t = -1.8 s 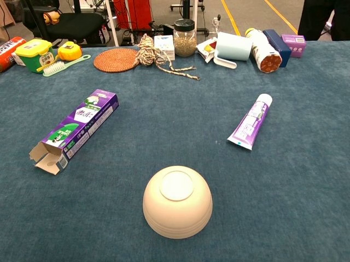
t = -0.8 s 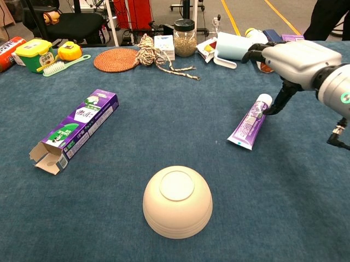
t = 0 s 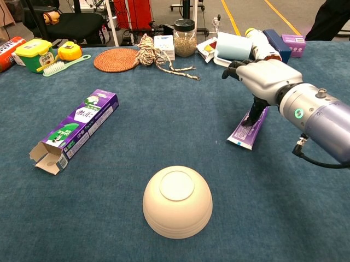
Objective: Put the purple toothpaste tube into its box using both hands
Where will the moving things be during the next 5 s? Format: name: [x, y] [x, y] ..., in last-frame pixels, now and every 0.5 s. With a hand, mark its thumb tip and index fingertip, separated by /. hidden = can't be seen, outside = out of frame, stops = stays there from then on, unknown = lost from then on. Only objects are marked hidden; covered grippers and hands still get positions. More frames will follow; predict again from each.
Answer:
purple toothpaste tube: [251, 122] [251, 122] [252, 122] [253, 123] [253, 123] [259, 123] [270, 124] [272, 123] [274, 122] [283, 115] [283, 112]
right robot hand: [243, 124]/[223, 77] [234, 128]/[214, 80] [231, 132]/[213, 87] [255, 124]/[235, 81] [239, 131]/[220, 84] [242, 133]/[221, 84] [256, 130]/[231, 80] [248, 131]/[221, 76] [268, 132]/[241, 80] [292, 124]/[264, 74] [291, 120]/[269, 76]

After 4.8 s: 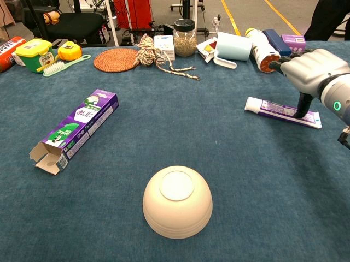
purple toothpaste tube: [283, 112] [283, 112] [283, 112] [283, 112] [282, 114] [277, 108] [295, 93] [317, 79] [332, 72] [337, 67] [343, 67]
left robot hand: outside outside outside outside outside outside outside outside [30, 97]/[93, 79] [48, 118]/[109, 116] [57, 123]/[116, 126]
right robot hand: [295, 116]/[270, 67] [285, 126]/[268, 90] [292, 127]/[281, 102] [288, 129]/[279, 104] [282, 124]/[278, 105] [276, 116]/[273, 99] [294, 102]/[290, 81] [316, 90]/[313, 67] [330, 83]/[329, 62] [336, 77]/[335, 56] [341, 79]/[341, 58]

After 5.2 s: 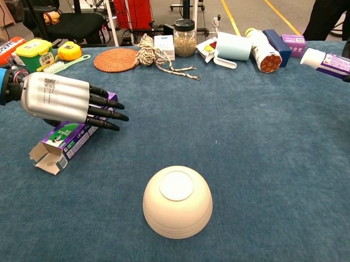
purple toothpaste tube: [345, 68] [343, 68] [335, 70] [323, 71] [307, 72] [287, 74] [269, 77] [255, 82] [259, 76] [263, 76] [258, 80]
purple toothpaste box: [78, 129] [73, 116] [62, 88] [67, 65] [101, 72] [127, 76] [146, 76] [163, 77] [168, 81] [177, 83] [184, 83]
left robot hand: [60, 125]/[119, 129] [57, 112]/[93, 106] [45, 89]/[76, 73] [51, 71]/[76, 48] [88, 79]/[108, 53] [116, 83]/[132, 57] [135, 83]/[150, 58] [153, 83]/[167, 59] [157, 88]/[170, 62] [164, 90]/[177, 64] [172, 91]/[184, 63]
right robot hand: [343, 79]/[343, 58] [342, 80]/[342, 59] [335, 82]/[333, 61] [323, 83]/[321, 61] [306, 83]/[303, 60] [286, 84]/[283, 61] [268, 88]/[264, 64] [253, 93]/[248, 69] [256, 88]/[250, 64] [260, 87]/[253, 64] [256, 92]/[248, 68]

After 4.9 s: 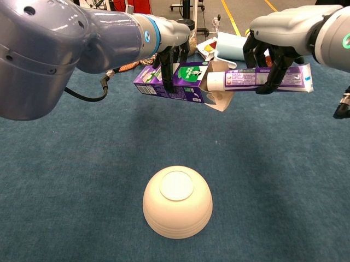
purple toothpaste tube: [260, 80] [251, 83] [240, 85] [231, 80] [229, 65] [228, 56] [215, 75] [229, 54] hidden hidden hidden
purple toothpaste box: [183, 83] [187, 84] [191, 86] [193, 83] [196, 80] [197, 77] [199, 72] [214, 50] [207, 44] [175, 85] [174, 111]
left robot hand: [171, 91]/[183, 63] [176, 92]/[187, 64] [181, 94]/[192, 66] [186, 93]/[194, 65] [189, 92]/[195, 64] [191, 88]/[196, 59] [197, 80]/[202, 52] [209, 60]/[210, 30] [199, 55]/[201, 26] [167, 91]/[178, 64] [165, 109]/[183, 66]
right robot hand: [257, 91]/[250, 68] [249, 96]/[242, 71] [238, 98]/[232, 73] [230, 93]/[225, 69] [228, 81]/[221, 57] [247, 51]/[233, 20] [271, 23]/[268, 0] outside outside outside outside

